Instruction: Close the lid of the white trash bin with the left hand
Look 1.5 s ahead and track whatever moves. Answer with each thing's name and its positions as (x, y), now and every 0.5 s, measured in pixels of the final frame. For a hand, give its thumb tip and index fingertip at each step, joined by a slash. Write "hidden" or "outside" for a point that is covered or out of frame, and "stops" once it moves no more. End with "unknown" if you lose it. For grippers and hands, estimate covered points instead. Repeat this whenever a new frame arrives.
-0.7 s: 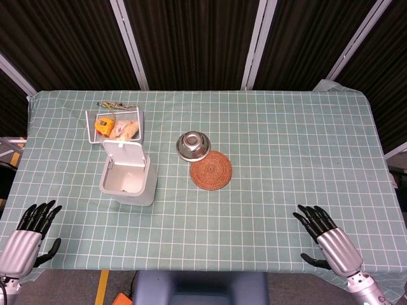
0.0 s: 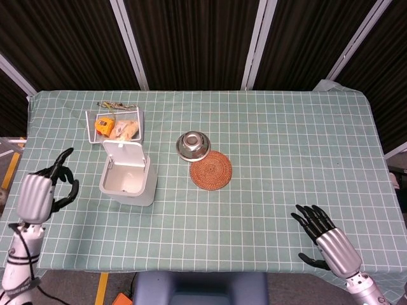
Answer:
white trash bin lid: (125, 153) (125, 153) (124, 156) (125, 174)
left hand: (77, 180)/(72, 149) (116, 150)/(121, 132) (120, 164)/(127, 148) (115, 197)/(125, 182)

